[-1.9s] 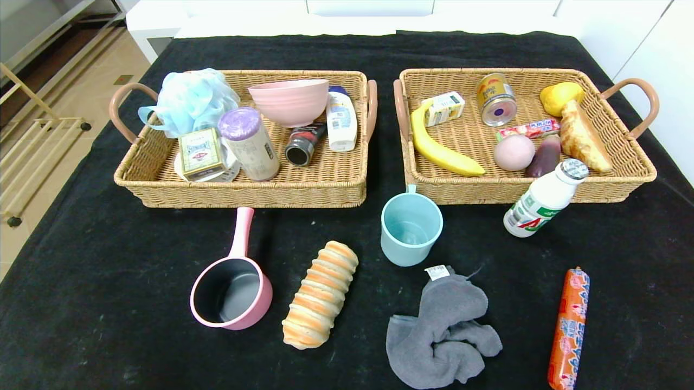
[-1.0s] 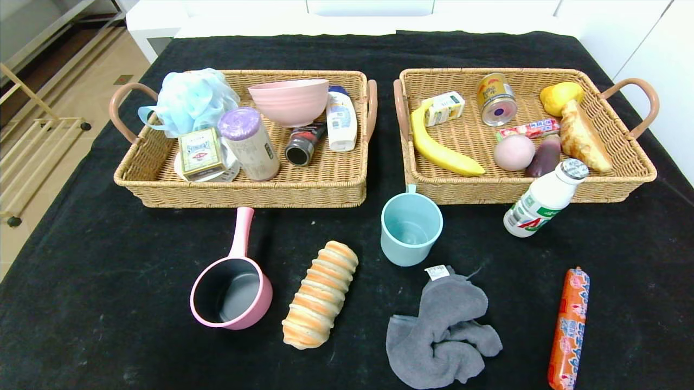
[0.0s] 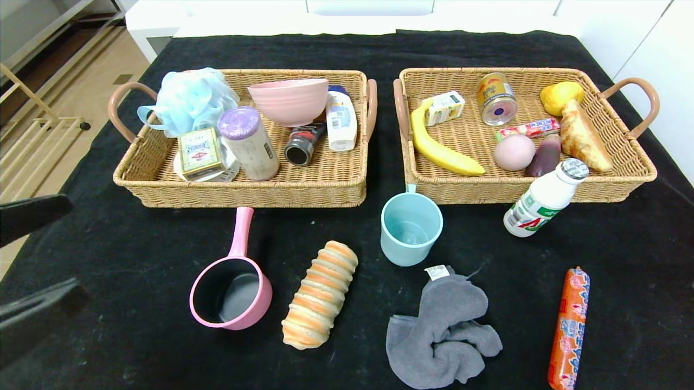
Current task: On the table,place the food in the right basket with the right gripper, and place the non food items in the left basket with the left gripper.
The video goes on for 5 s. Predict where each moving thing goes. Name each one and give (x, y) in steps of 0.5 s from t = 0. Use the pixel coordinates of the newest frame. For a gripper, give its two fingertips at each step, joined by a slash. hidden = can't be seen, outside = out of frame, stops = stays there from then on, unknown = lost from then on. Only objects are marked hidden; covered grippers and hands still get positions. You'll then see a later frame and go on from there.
white drink bottle: (544, 199) (544, 199) (544, 199) (544, 199) (544, 199) (544, 199) (544, 199) (544, 200) (544, 202) (543, 204) (545, 182)
robot's left gripper: (79, 201)/(90, 286) (196, 182)/(235, 239) (224, 196)/(267, 250) (223, 210)/(266, 267) (204, 204)/(245, 266) (199, 200)/(240, 263) (199, 201)/(240, 264) (200, 203)/(241, 266) (200, 203)/(241, 268) (202, 206)/(243, 273) (202, 207)/(244, 274)
robot's right gripper: outside (637, 282)/(658, 240) (620, 282)/(645, 242) (616, 269)/(653, 237) (567, 232)/(629, 216) (515, 206)/(579, 200) (511, 194)/(573, 194) (517, 194)/(566, 194) (523, 199)/(554, 199) (523, 200)/(553, 200) (536, 200)/(567, 197)

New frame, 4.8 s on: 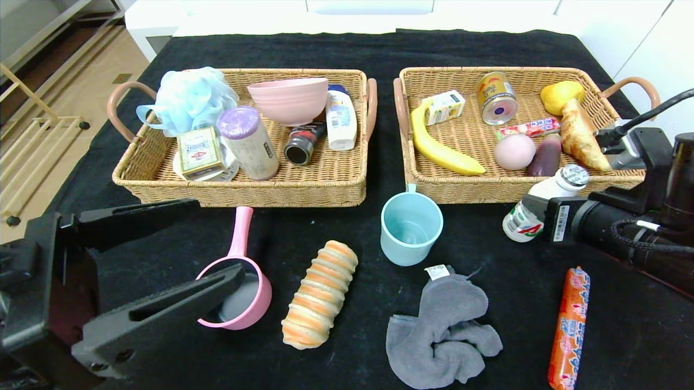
white drink bottle: (543, 205) (548, 148) (552, 91) (509, 87) (479, 96) (477, 102) (479, 107) stops
robot's left gripper: (202, 207)/(244, 274) (202, 207)/(244, 274) (202, 207)/(244, 274) (204, 208)/(245, 274) (206, 209)/(248, 275) (208, 212)/(249, 278) (210, 212)/(253, 277) (211, 212)/(254, 277) (214, 215)/(257, 279) (220, 220)/(263, 282) (223, 222)/(266, 284)
robot's right gripper: (525, 203)/(556, 202) (558, 162)/(592, 162) (536, 84)/(570, 86) (478, 71)/(508, 74) (463, 91)/(489, 92) (462, 97)/(489, 98) (455, 98)/(499, 100) (483, 105)/(539, 107) (552, 168)/(621, 179) (577, 220)/(652, 240) (572, 269)/(645, 298)

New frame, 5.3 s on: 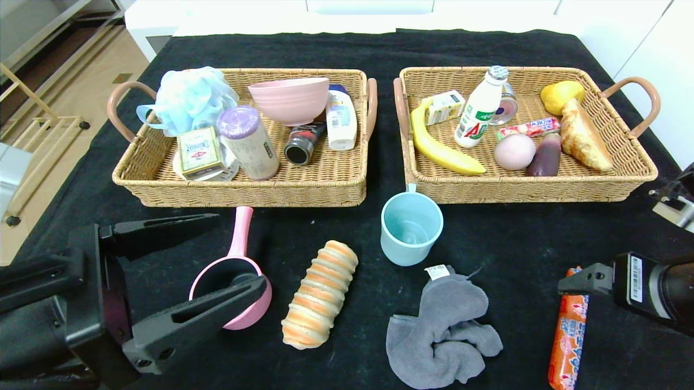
orange wrapped sausage: (569, 329) (569, 329) (569, 329) (564, 329) (564, 329) (564, 329) (570, 326) (582, 318) (578, 259) (573, 201) (561, 153)
robot's right gripper: (562, 294)/(634, 326) (537, 301)/(604, 331) (531, 303)/(586, 328) (549, 314)/(565, 321) (548, 316)/(564, 323) (549, 316)/(565, 323) (559, 312)/(575, 319) (569, 303)/(586, 310) (569, 243)/(585, 250) (563, 177)/(578, 184) (556, 130)/(570, 138)

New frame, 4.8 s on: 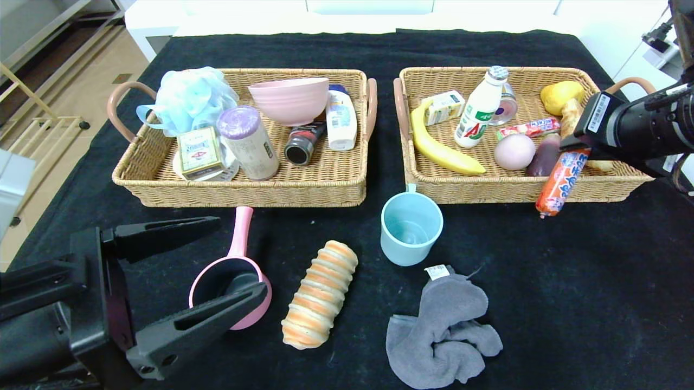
orange wrapped sausage: (570, 166) (547, 134) (531, 114) (506, 128) (490, 141) stops
robot's left gripper: (223, 225)/(267, 291) (222, 224)/(265, 290) (221, 223)/(265, 288) (219, 221)/(263, 287) (218, 221)/(262, 287) (217, 221)/(261, 285) (216, 222)/(261, 284) (215, 224)/(262, 287) (209, 221)/(261, 286) (208, 226)/(261, 290) (200, 207)/(259, 254)
robot's right gripper: (561, 149)/(575, 156) (544, 109)/(556, 117) (531, 91)/(541, 99) (521, 87)/(540, 103) (511, 85)/(546, 110) (493, 127)/(538, 138) (494, 202)/(527, 184) (544, 312)/(551, 237) (558, 323)/(563, 233) (540, 337)/(553, 258) (559, 319)/(575, 248)

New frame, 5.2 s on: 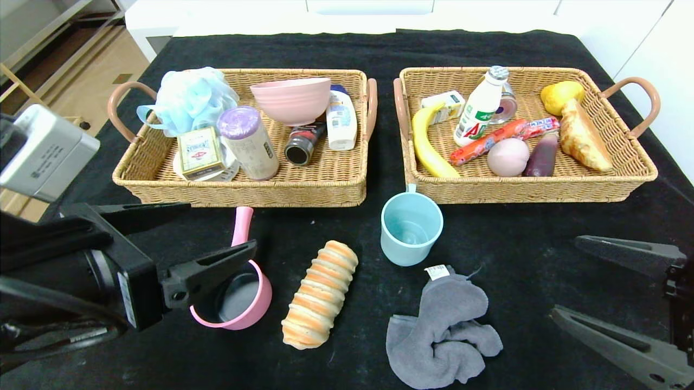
pink saucepan: (232, 284) (232, 284) (232, 284) (232, 284) (232, 284) (231, 283) (230, 283) (228, 282) (233, 240) (243, 177) (282, 119)
robot's left gripper: (193, 208)/(254, 246) (147, 229)/(216, 248) (137, 254)/(206, 266) (164, 259)/(228, 269) (176, 274)/(237, 285) (193, 280)/(225, 286) (208, 283)/(213, 284) (209, 281)/(215, 283) (210, 253)/(216, 254) (226, 173)/(232, 174) (267, 124)/(272, 125)
robot's right gripper: (562, 320)/(577, 248) (567, 321)/(582, 248) (576, 319)/(590, 244) (580, 311)/(595, 239) (578, 312)/(594, 240) (577, 312)/(593, 241) stops

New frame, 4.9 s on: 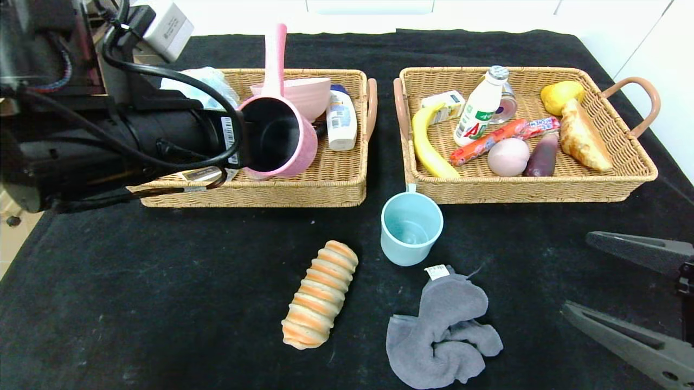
pink saucepan: (274, 124) (302, 107) (312, 120) (321, 135) (329, 149) (336, 151) (336, 151) (336, 151) hidden hidden hidden
robot's left gripper: (257, 127)/(262, 128) (286, 111)/(291, 111) (300, 105)/(305, 105) (307, 109)/(313, 109) (292, 110)/(327, 113) (284, 111)/(335, 116) (311, 141)/(374, 160) (345, 160)/(413, 187) (358, 183)/(422, 210) (356, 192)/(418, 216) (363, 199)/(413, 218)

